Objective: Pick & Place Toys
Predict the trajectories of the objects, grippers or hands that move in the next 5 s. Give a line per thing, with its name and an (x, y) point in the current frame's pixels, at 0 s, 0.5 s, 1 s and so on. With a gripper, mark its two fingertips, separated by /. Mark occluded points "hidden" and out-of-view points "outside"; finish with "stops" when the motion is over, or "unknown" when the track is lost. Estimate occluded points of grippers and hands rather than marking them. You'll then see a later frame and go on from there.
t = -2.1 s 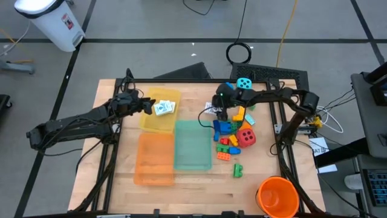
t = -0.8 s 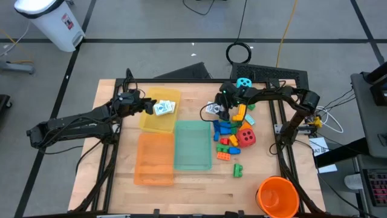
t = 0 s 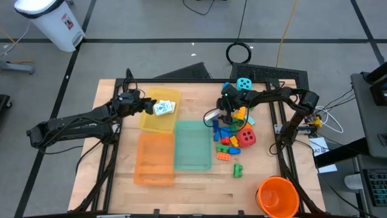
white card box: (213, 114) (213, 114) (212, 111) (208, 113) (205, 114) (202, 115) (190, 113) (177, 110) (164, 111) (161, 116) (160, 125)
robot's left gripper: (152, 99)/(157, 100) (152, 99)/(157, 100) (152, 98)/(157, 100) (152, 97)/(157, 98) (175, 103)/(178, 109) (197, 114)/(198, 122) (198, 114)/(199, 116) (176, 106)/(178, 108) (161, 115)/(162, 117) (157, 114)/(160, 117) (154, 101)/(159, 105)
robot's right gripper: (218, 118)/(218, 107) (215, 118)/(215, 110) (216, 112)/(216, 110) (216, 99)/(216, 99) (208, 113)/(208, 112) (206, 116)/(206, 115) (206, 117)/(206, 115) (213, 116)/(213, 111) stops

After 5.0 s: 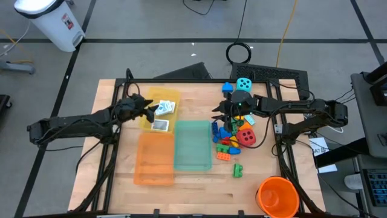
cyan foam die: (244, 86) (244, 86) (244, 86) hidden hidden hidden (232, 87) (221, 93) (206, 110) (202, 116) (202, 119)
blue toy block: (227, 88) (227, 88) (227, 88) (227, 88) (227, 88) (226, 88) (220, 87) stops
orange bucket: (278, 197) (278, 197) (278, 197) (278, 197) (274, 195) (270, 190) (273, 178) stops
robot's left gripper: (154, 101)/(159, 105) (152, 98)/(158, 102) (153, 99)/(158, 104) (153, 99)/(158, 104) (153, 99)/(158, 104) (153, 99)/(158, 104) (153, 99)/(158, 104) (153, 99)/(158, 103) (172, 106)/(173, 114) (186, 115)/(186, 128) (189, 112)/(190, 128)
robot's right gripper: (212, 116)/(212, 112) (228, 105)/(229, 101) (234, 96)/(236, 90) (240, 94)/(243, 83) (242, 93)/(245, 83) (243, 91)/(244, 86) (233, 89)/(235, 84) (223, 98)/(225, 92) (211, 114)/(211, 108) (209, 119)/(208, 112) (210, 120)/(209, 113)

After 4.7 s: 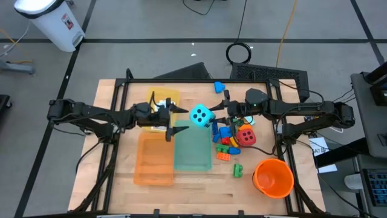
cyan foam die: (202, 116) (201, 121) (200, 122) (199, 122) (198, 122) (197, 128) (184, 134) (167, 140) (153, 145) (153, 149) (152, 150)
robot's left gripper: (189, 112)/(190, 127) (192, 111)/(193, 127) (201, 115)/(200, 131) (200, 120)/(199, 131) (194, 119)/(193, 128) (189, 124)/(188, 130) (168, 142)/(168, 146) (148, 140)/(148, 142) (148, 140)/(150, 148) (146, 143)/(148, 153) (147, 138)/(149, 147)
robot's right gripper: (209, 119)/(208, 112) (209, 122)/(208, 116) (205, 123)/(204, 117) (206, 124)/(204, 118) (207, 124)/(205, 115) (204, 126)/(202, 117) stops

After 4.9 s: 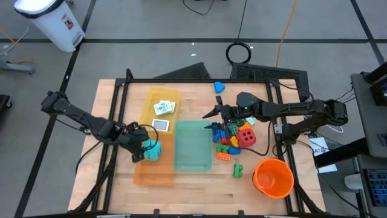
robot's left gripper: (147, 139)/(149, 149) (152, 134)/(154, 143) (154, 152)/(154, 161) (148, 170)/(148, 173) (156, 160)/(156, 161) (158, 155)/(158, 155) (161, 142)/(162, 143) (160, 129)/(160, 130) stops
robot's right gripper: (205, 126)/(203, 118) (209, 127)/(207, 120) (212, 134)/(210, 127) (212, 134)/(210, 126) (212, 133)/(209, 126) (212, 133)/(209, 126) (222, 148)/(217, 136) (242, 141)/(240, 126) (249, 144)/(246, 130) (253, 147)/(250, 136) (254, 144)/(253, 141)

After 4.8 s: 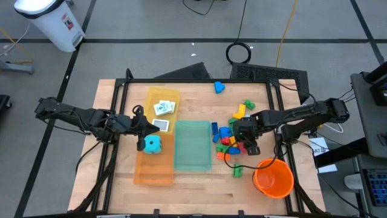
red foam die: (246, 141) (240, 138) (235, 136) (229, 133) (213, 127) (205, 133) (207, 130) (207, 131) (207, 131) (204, 129) (197, 136)
robot's left gripper: (160, 128)/(160, 129) (160, 128)/(160, 129) (163, 122)/(163, 124) (175, 110)/(180, 126) (190, 112)/(193, 125) (193, 121)/(194, 135) (193, 121)/(194, 136) (192, 113)/(194, 130) (191, 113)/(195, 132) (194, 124)/(193, 142) (193, 125)/(193, 142)
robot's right gripper: (253, 144)/(252, 139) (253, 143)/(252, 141) (239, 135)/(238, 133) (232, 132)/(232, 131) (220, 128)/(219, 126) (215, 133)/(214, 131) (217, 131)/(217, 130) (217, 131)/(217, 130) (217, 131)/(217, 130) (214, 129)/(214, 129) (203, 135)/(203, 135)

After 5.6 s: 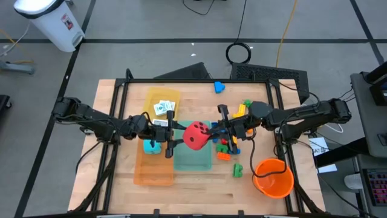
red foam die: (197, 136) (184, 145) (172, 155) (162, 162) (152, 168) (152, 163) stops
robot's left gripper: (192, 132)/(192, 141) (186, 135)/(186, 141) (168, 150)/(168, 152) (151, 163)/(151, 165) (149, 162)/(148, 167) (149, 158)/(148, 165) (144, 119)/(145, 125) (155, 112)/(156, 118) (152, 101)/(153, 105) (152, 98)/(154, 102) (154, 99)/(156, 103)
robot's right gripper: (202, 132)/(202, 132) (208, 130)/(207, 125) (212, 130)/(210, 123) (212, 130)/(210, 123) (212, 130)/(211, 124) (212, 130)/(211, 124) (213, 120)/(213, 115) (216, 122)/(216, 117) (220, 95)/(221, 93) (213, 88)/(221, 81) (214, 91)/(222, 85)

